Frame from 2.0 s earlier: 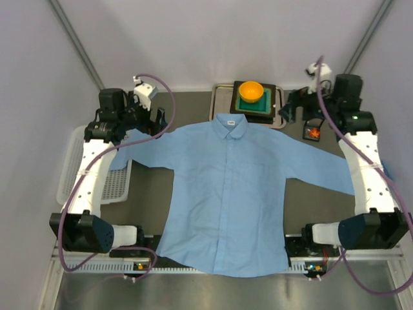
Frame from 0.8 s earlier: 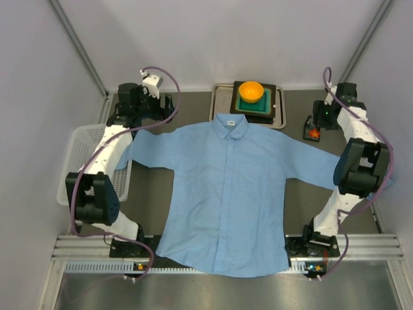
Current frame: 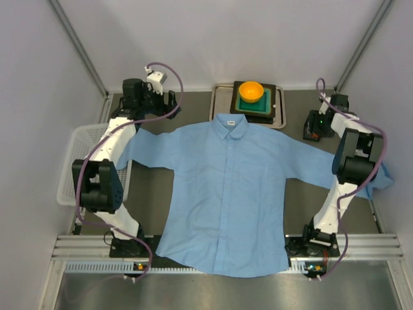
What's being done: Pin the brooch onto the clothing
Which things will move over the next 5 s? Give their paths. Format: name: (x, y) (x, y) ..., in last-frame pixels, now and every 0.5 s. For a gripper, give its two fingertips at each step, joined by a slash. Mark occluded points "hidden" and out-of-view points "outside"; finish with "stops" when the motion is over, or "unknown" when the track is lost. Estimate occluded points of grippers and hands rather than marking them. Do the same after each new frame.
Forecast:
orange leaf-shaped brooch: (314, 133) (315, 134) (315, 134) (314, 134) (314, 134) (315, 132) (306, 129) (260, 141) (233, 166) (227, 176) (207, 230)
robot's left gripper: (165, 103)/(181, 109) (165, 102)/(181, 107) (165, 99)/(181, 105) (165, 100)/(181, 105) (166, 99)/(181, 105) (166, 100)/(181, 105) (170, 102)/(184, 110) (211, 121)/(211, 141) (228, 150)/(223, 163) (230, 165)/(224, 176) (227, 170)/(227, 170)
robot's right gripper: (308, 135)/(319, 136) (310, 133)/(319, 134) (311, 133)/(321, 134) (309, 134)/(321, 135) (311, 134)/(319, 134) (312, 132)/(319, 132) (307, 132)/(314, 132) (256, 146)/(260, 144) (232, 171)/(234, 168) (230, 172)/(231, 170) (229, 173)/(230, 169)

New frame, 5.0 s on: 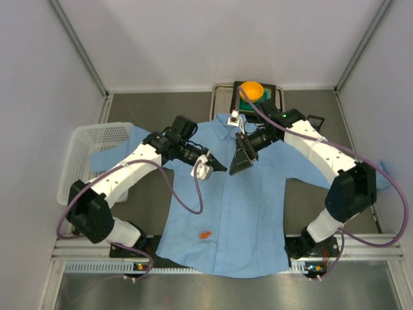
orange leaf-shaped brooch: (205, 234) (193, 235) (193, 235) hidden hidden hidden (218, 181) (224, 175) (224, 172) stops
robot's left gripper: (227, 171)/(227, 171) (206, 184)/(199, 199) (194, 233)/(183, 244) (197, 228)/(186, 241) (198, 229)/(189, 240) (199, 227)/(191, 236) (219, 178)/(216, 189) (224, 174)/(221, 180) (226, 170)/(221, 176) stops
robot's right gripper: (229, 173)/(230, 169) (241, 178)/(247, 167) (260, 183)/(269, 174) (261, 181)/(270, 171) (261, 181)/(271, 171) (262, 180)/(271, 170) (262, 166)/(270, 144) (242, 173)/(241, 159) (231, 178)/(229, 169) (227, 175)/(225, 167) (224, 174)/(223, 167)

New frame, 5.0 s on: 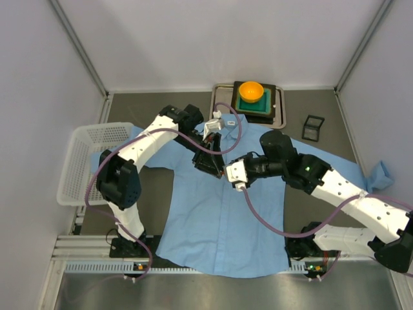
orange leaf-shaped brooch: (224, 172) hidden (232, 148) (229, 131) (225, 131) (225, 133) (225, 134) (226, 132) stops
robot's left gripper: (226, 171)/(222, 176) (225, 170)/(221, 175) (192, 127)/(196, 136) (208, 119)/(211, 125) (215, 123)/(215, 130) (220, 130)/(220, 135) (220, 131)/(220, 134) (220, 131)/(220, 131) (224, 130)/(224, 130) stops
robot's right gripper: (224, 173)/(223, 168) (224, 171)/(224, 171) (234, 144)/(234, 144) (232, 123)/(232, 123) (230, 127)/(230, 127) (229, 128)/(229, 128) (229, 129)/(229, 129) (229, 130)/(229, 129) (223, 137)/(226, 131) (224, 133)/(226, 131) (226, 135)/(227, 133)

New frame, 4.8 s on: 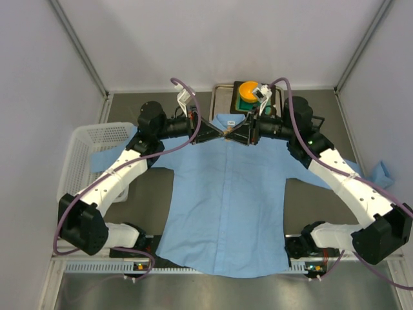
orange leaf-shaped brooch: (228, 132) (228, 132) (228, 134) (229, 142) (228, 146) (228, 151) (228, 152) (227, 120) (227, 99) stops
robot's left gripper: (224, 133)/(224, 133) (224, 134)/(224, 134) (224, 134)/(224, 134) (224, 141)/(224, 141) (223, 144)/(223, 144) (223, 149)/(223, 149) (224, 149)/(224, 149) (201, 112)/(205, 116) (218, 112)/(220, 113) (223, 108)/(224, 108) (225, 106)/(225, 106)
robot's right gripper: (225, 135)/(227, 133) (226, 135)/(227, 134) (224, 141)/(229, 133) (233, 135)/(235, 127) (234, 146)/(234, 141) (230, 148)/(230, 148) (227, 149)/(227, 149) (228, 118)/(228, 118) (230, 95)/(230, 95) (228, 98)/(228, 98) (226, 100)/(226, 100)

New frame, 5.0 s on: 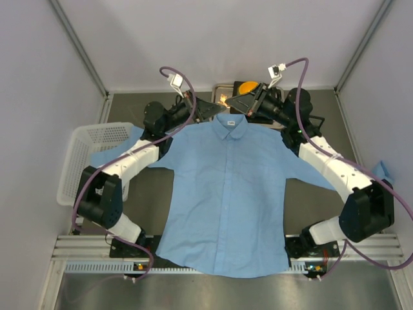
orange leaf-shaped brooch: (224, 101) hidden hidden (213, 144) (218, 150) stops
robot's left gripper: (225, 106)/(225, 106) (216, 125)/(216, 125) (203, 145)/(203, 145) (209, 147)/(209, 147) (214, 151)/(214, 151) (216, 153)/(216, 153) stops
robot's right gripper: (226, 100)/(226, 100) (236, 115)/(245, 110) (234, 127)/(242, 120) (229, 149)/(231, 141) (225, 157)/(226, 149) (223, 158)/(224, 152) (223, 159)/(224, 153) (222, 157)/(223, 151) (222, 155)/(222, 155) stops

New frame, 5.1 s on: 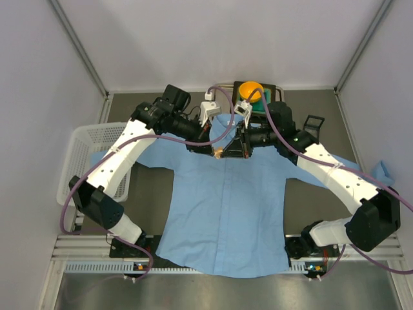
orange leaf-shaped brooch: (218, 152) (217, 149) (214, 146) (215, 146) (214, 147) (213, 149) (211, 151) (210, 151) (210, 151) (214, 151) (223, 152)
robot's left gripper: (215, 154)/(215, 154) (217, 154)/(217, 154) (210, 149)/(210, 149) (211, 148)/(211, 148) (209, 149)/(210, 151) (205, 142)/(207, 147) (211, 141)/(213, 146) (215, 145)/(216, 147) (215, 147)/(215, 148) (218, 150)/(218, 150) (231, 148)/(231, 148)
robot's right gripper: (220, 154)/(220, 154) (217, 154)/(221, 145) (225, 145)/(228, 135) (221, 153)/(221, 149) (220, 152)/(220, 152) (220, 152)/(220, 152) (217, 153)/(217, 153) (215, 153)/(215, 153) (215, 152)/(215, 152) (228, 141)/(234, 132) (251, 143)/(259, 142)

